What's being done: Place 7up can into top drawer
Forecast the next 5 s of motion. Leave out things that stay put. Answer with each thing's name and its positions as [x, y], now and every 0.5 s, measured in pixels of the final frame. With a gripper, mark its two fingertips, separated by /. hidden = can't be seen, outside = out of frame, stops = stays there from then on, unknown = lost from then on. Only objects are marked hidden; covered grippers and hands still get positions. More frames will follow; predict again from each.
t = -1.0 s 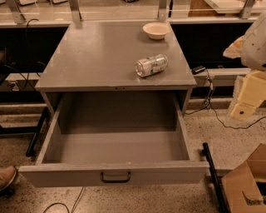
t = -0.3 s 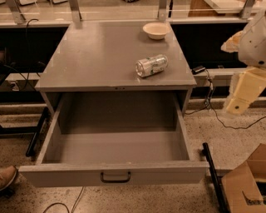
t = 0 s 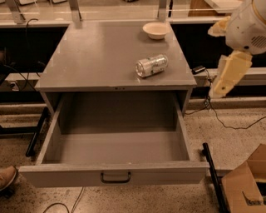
silver 7up can: [152, 66] [152, 66] [152, 66] [152, 66] [152, 66] [152, 66] [152, 66] [152, 66] [152, 66] [152, 63] [150, 56]
robot gripper with yellow fingers: [214, 96]/[209, 32] [193, 71]/[186, 14] [184, 64]/[174, 11] [180, 66]/[169, 16] [169, 71]/[158, 23] [158, 75]/[146, 33] [150, 79]/[137, 41] [147, 79]/[137, 52] [146, 78]/[140, 59] [146, 76]/[139, 56] [144, 67]/[136, 48]

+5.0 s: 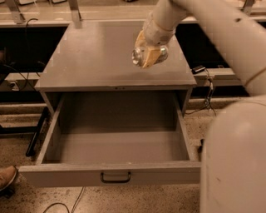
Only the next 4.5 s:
silver 7up can: [150, 56] [143, 57] [139, 61] [125, 74] [116, 90] [114, 97] [109, 116] [108, 126] [108, 131] [108, 132]
robot gripper with yellow fingers: [144, 67]/[136, 48] [138, 69]/[129, 49] [133, 73]/[125, 52] [118, 86]/[111, 64] [106, 102]/[102, 79] [105, 108]/[101, 87] [99, 127]/[97, 108] [97, 135]/[98, 117] [97, 139]/[100, 122] [97, 140]/[101, 124]

